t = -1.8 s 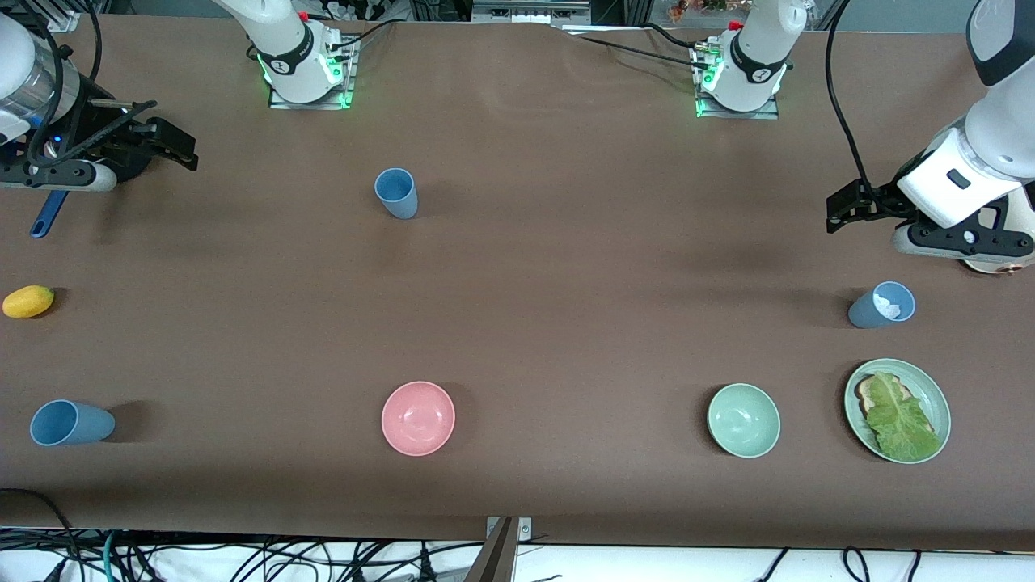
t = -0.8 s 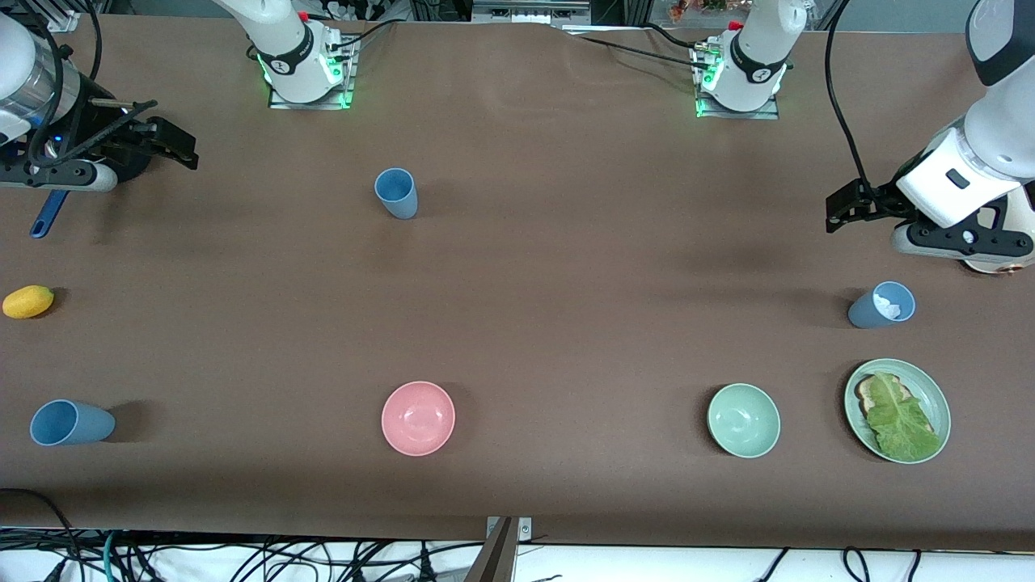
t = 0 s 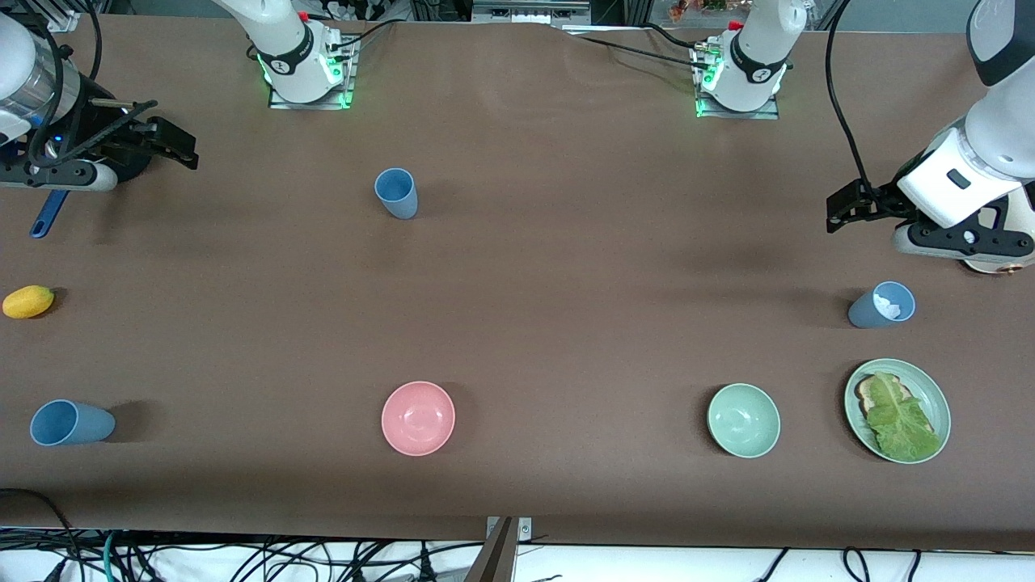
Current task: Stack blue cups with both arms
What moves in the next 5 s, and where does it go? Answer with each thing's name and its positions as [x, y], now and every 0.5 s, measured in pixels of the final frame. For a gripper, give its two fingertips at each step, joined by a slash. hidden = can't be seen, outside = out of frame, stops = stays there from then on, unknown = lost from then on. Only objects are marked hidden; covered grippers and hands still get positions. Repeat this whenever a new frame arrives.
blue cup with white contents: [881, 306] [881, 306] [881, 306] [881, 306] [881, 306] [877, 306] [851, 308] [826, 310] [759, 302] [654, 292] [577, 280]
robot's left gripper: [831, 226]/[894, 233] [842, 228]/[905, 234] [903, 251]/[964, 249] [922, 288]/[971, 292] [903, 300]/[943, 304] [899, 300]/[913, 301] [909, 305]/[909, 305] [881, 308]/[881, 308] [790, 305]/[790, 305] [671, 293]/[671, 293] [594, 278]/[594, 279]
robot's right gripper: [132, 160]/[195, 164] [132, 160]/[195, 164] [132, 160]/[195, 164] [145, 162]/[207, 165] [176, 186]/[235, 185] [225, 203]/[281, 195] [278, 212]/[327, 203] [324, 206]/[368, 200] [346, 190]/[389, 185] [347, 191]/[386, 187] [354, 194]/[383, 191]

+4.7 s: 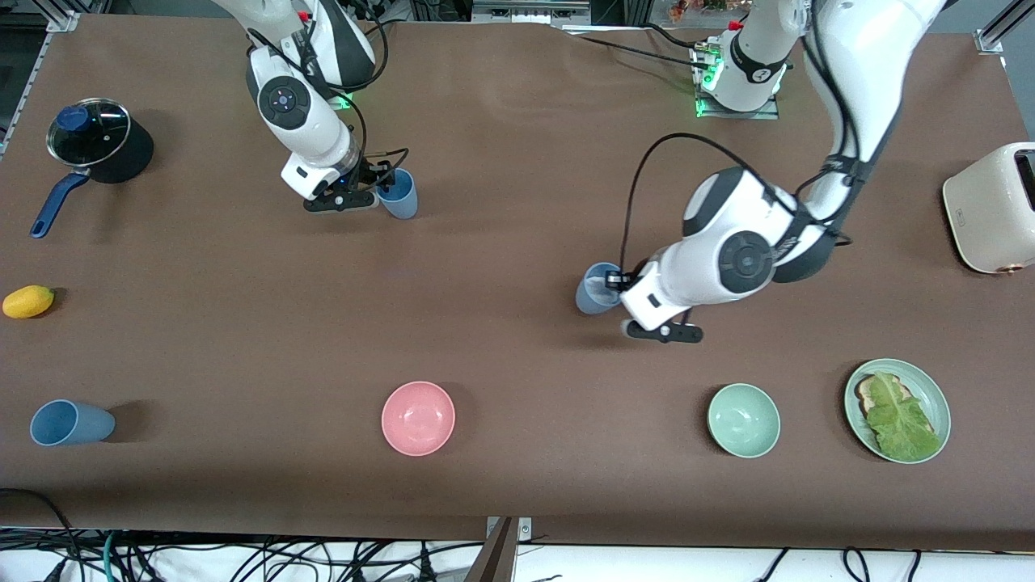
empty blue cup: [396, 192] [396, 192] [398, 194] [396, 197] [393, 193] [420, 192] [507, 201] [551, 217] [550, 239] [550, 254] [550, 256]
blue cup with white contents: [600, 288] [558, 273] [551, 271] stops
robot's left gripper: [623, 287]/[624, 287] [577, 273]/[578, 273] [570, 271]/[574, 272] [563, 268]/[598, 275] [647, 263]/[699, 268] [762, 273]/[820, 280] [812, 230]/[877, 236] [814, 228]/[880, 235] [807, 223]/[870, 232] [811, 215]/[874, 224] [818, 215]/[882, 222]
robot's right gripper: [350, 192]/[385, 189] [356, 195]/[382, 192] [364, 196]/[380, 194] [372, 196]/[374, 196] [366, 192]/[368, 192] [379, 188]/[381, 188] [494, 188]/[496, 188] [528, 209]/[529, 210] [524, 227]/[526, 227] [525, 239]/[527, 240] [524, 241]/[526, 241]

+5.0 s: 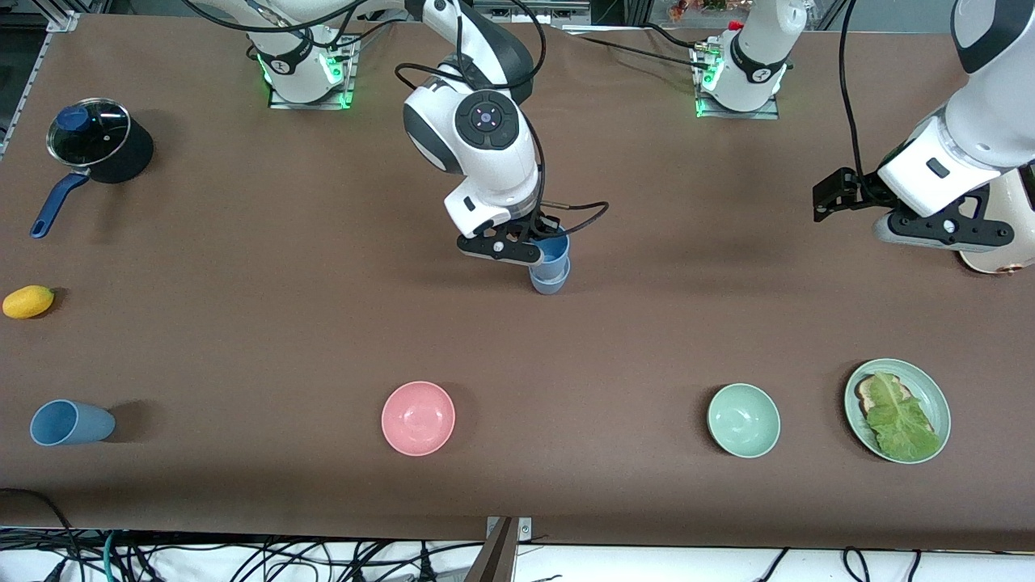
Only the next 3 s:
robot's right gripper: [524, 241]/[526, 241] [524, 242]/[526, 242] [512, 240]/[538, 244] [465, 249]/[515, 258] [324, 259]/[380, 269] [207, 211]/[265, 215] [155, 179]/[213, 185]

